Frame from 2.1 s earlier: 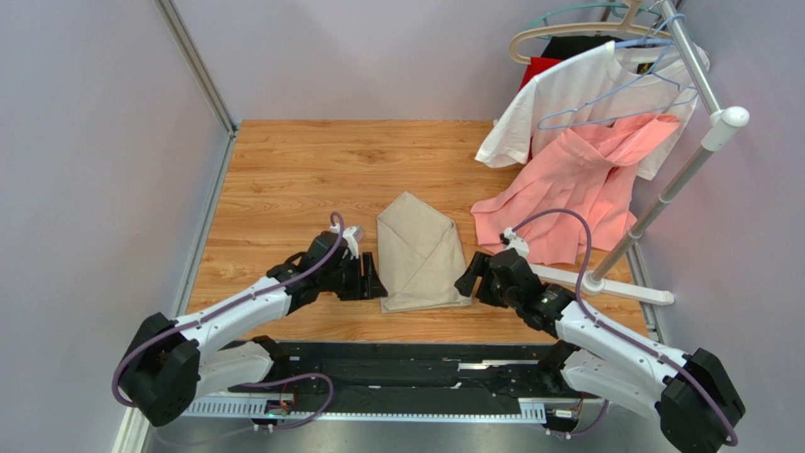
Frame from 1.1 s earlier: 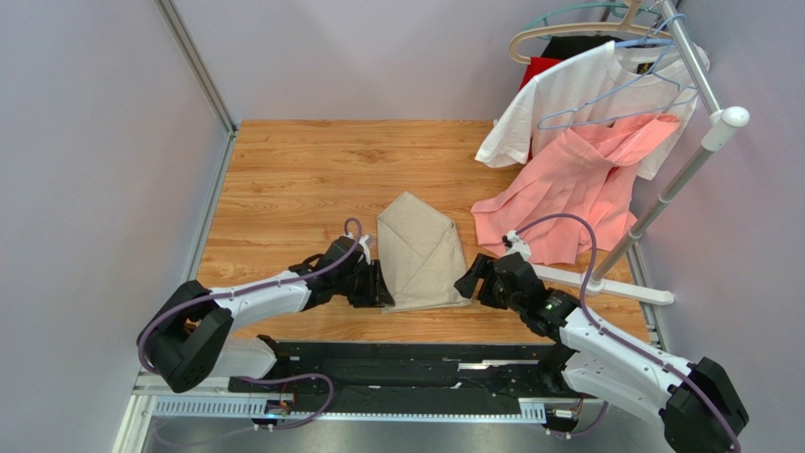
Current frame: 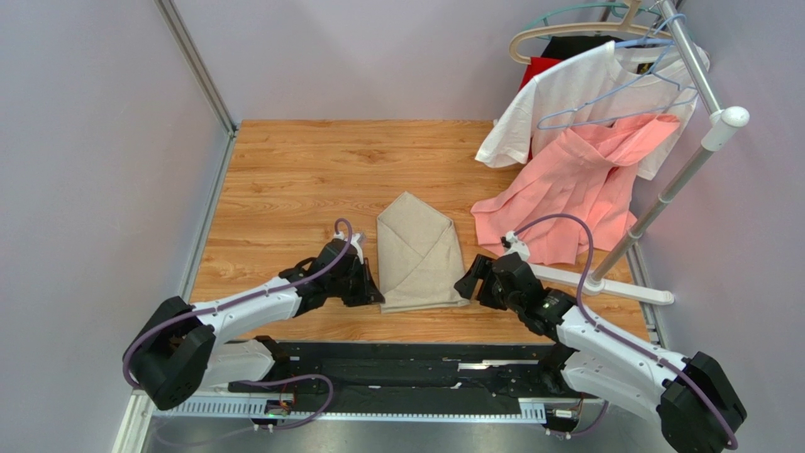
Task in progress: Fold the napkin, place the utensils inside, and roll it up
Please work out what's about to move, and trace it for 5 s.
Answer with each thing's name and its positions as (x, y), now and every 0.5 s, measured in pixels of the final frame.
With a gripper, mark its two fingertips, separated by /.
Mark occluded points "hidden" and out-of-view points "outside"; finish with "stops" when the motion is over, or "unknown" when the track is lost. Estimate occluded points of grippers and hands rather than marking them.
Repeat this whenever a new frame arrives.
robot's left gripper: (383, 299)/(383, 299) (378, 304)/(382, 303) (368, 310)/(383, 307) (377, 306)/(385, 303) (376, 295)/(382, 293) (372, 285)/(379, 283) (366, 270)/(377, 269) (376, 266)/(388, 269) (398, 268)/(408, 276) (411, 281)/(421, 293) (419, 292)/(426, 304)
robot's right gripper: (456, 286)/(478, 292) (454, 292)/(473, 298) (453, 290)/(473, 296) (456, 279)/(480, 280) (452, 284)/(476, 285) (449, 289)/(470, 291) (451, 291)/(463, 293) (455, 294)/(462, 295) (456, 292)/(459, 293) (447, 290)/(468, 293) (454, 288)/(475, 294)

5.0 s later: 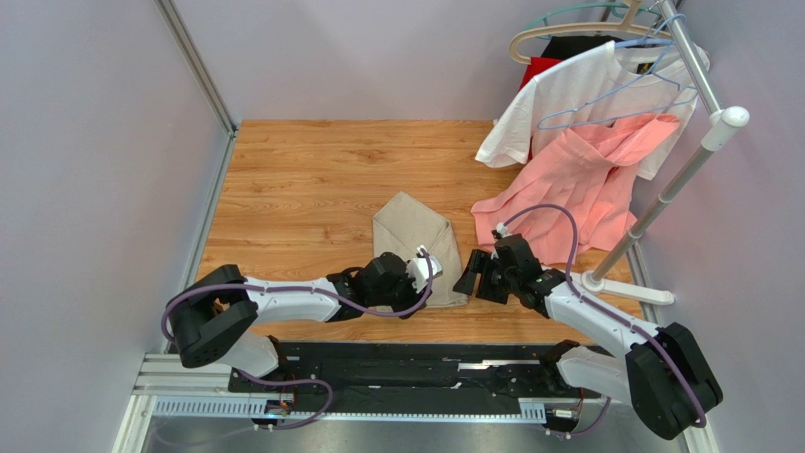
robot's right gripper: (454, 288)/(475, 294) (453, 290)/(473, 296) (453, 290)/(473, 296) (452, 291)/(471, 297) (452, 289)/(466, 294) (453, 291)/(458, 293) (455, 288)/(455, 289) (456, 287)/(457, 287) stops

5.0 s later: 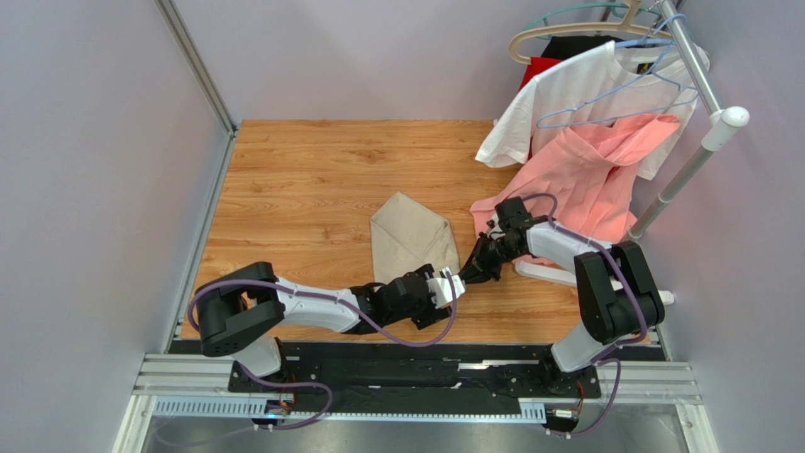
beige folded napkin: (413, 254) (413, 254) (413, 254) (413, 254) (413, 254) (413, 256) (413, 258) (418, 259) (416, 260) (406, 268) (402, 269)
robot's left gripper: (429, 283)/(441, 309) (429, 282)/(441, 307) (427, 282)/(439, 307) (428, 278)/(440, 302) (427, 281)/(438, 305) (429, 290)/(432, 297) (433, 299)/(433, 299) (438, 298)/(438, 298) (435, 302)/(435, 302) (425, 310)/(425, 310) (422, 310)/(422, 310)
robot's right gripper: (455, 280)/(456, 281) (455, 280)/(456, 280) (454, 278)/(455, 279) (454, 280)/(455, 280) (454, 280)/(455, 281) (454, 283)/(455, 284) (451, 274)/(461, 285) (475, 250)/(487, 266) (467, 256)/(482, 255) (446, 283)/(463, 274) (432, 304)/(448, 288)

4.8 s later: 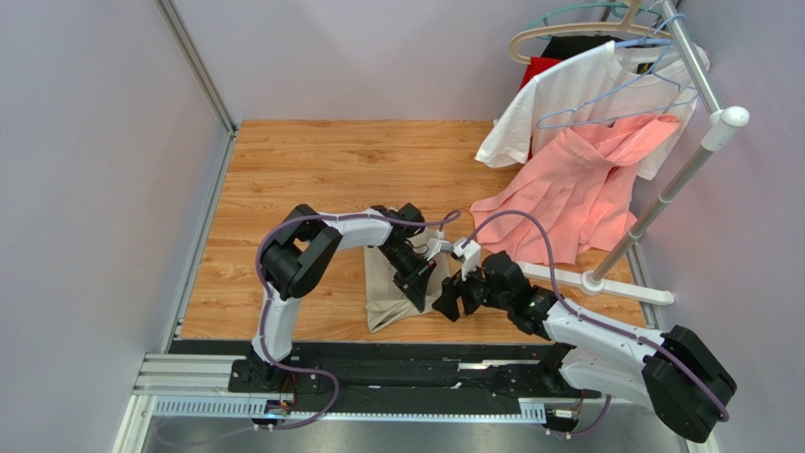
beige folded napkin: (402, 269) (401, 269) (401, 269) (403, 268) (406, 265) (407, 261) (405, 255) stops
robot's left gripper: (423, 310)/(423, 310) (421, 310)/(421, 310) (421, 310)/(421, 310) (420, 308)/(422, 310) (408, 283)/(420, 292) (392, 274)/(407, 287) (385, 278)/(402, 292) (382, 280)/(400, 294) (382, 286)/(399, 302) (377, 294)/(390, 304) (376, 291)/(390, 301)
robot's right gripper: (433, 305)/(449, 290) (429, 305)/(445, 287) (431, 300)/(440, 290) (434, 298)/(434, 297) (439, 292)/(439, 292) (438, 287)/(438, 287) (437, 281)/(437, 281) stops

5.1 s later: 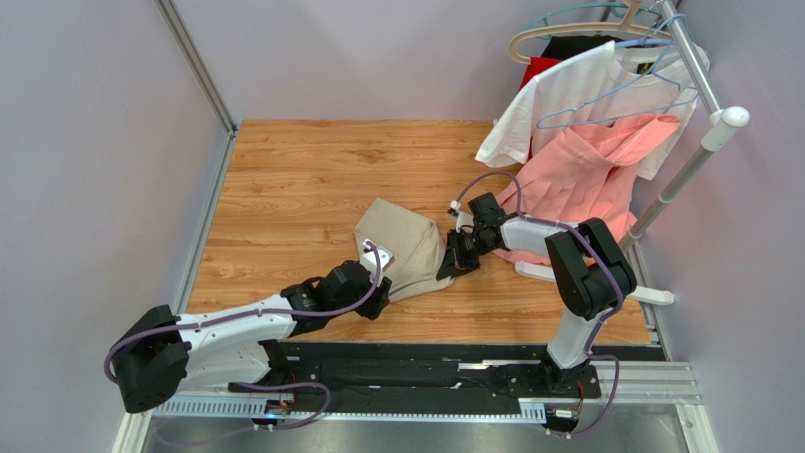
robot's left gripper: (377, 292)/(388, 300) (384, 300)/(384, 300) (391, 306)/(391, 306) (394, 306)/(394, 306) (395, 307)/(395, 307) (395, 310)/(395, 310) (394, 312)/(394, 312) (394, 312)/(394, 312) (394, 313)/(394, 313) (375, 288)/(388, 288) (403, 272)/(418, 286)
robot's right gripper: (439, 276)/(440, 277) (439, 276)/(440, 276) (444, 274)/(444, 274) (444, 266)/(453, 267) (460, 257)/(477, 261) (455, 275)/(470, 279) (449, 272)/(463, 277) (446, 269)/(459, 273) (448, 269)/(449, 269) (453, 266)/(455, 267) (460, 264)/(462, 265)

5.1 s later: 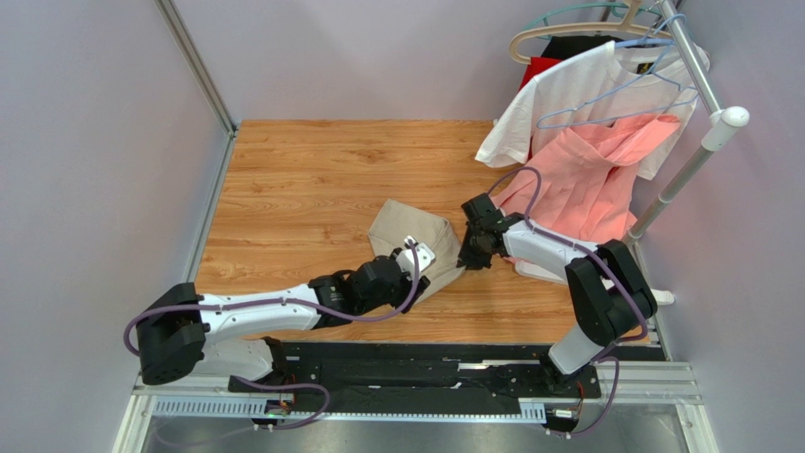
beige folded napkin: (414, 253) (411, 252) (410, 253) (410, 255) (415, 255) (422, 263) (425, 266) (423, 269) (417, 270) (402, 269) (399, 270)
robot's left gripper: (410, 274)/(423, 290) (427, 286)/(437, 304) (428, 282)/(438, 300) (432, 291)/(434, 296) (434, 292)/(434, 292) (435, 304)/(435, 304) (435, 306)/(435, 306) (431, 309)/(431, 309) (424, 310)/(424, 310) (411, 306)/(411, 306) (409, 305)/(409, 305)
robot's right gripper: (460, 265)/(462, 266) (458, 266)/(460, 267) (457, 269)/(459, 269) (457, 270)/(459, 271) (460, 271)/(462, 271) (477, 246)/(492, 256) (492, 249)/(506, 257) (468, 263)/(484, 264) (442, 284)/(454, 274) (418, 302)/(426, 286) (412, 296)/(419, 279)

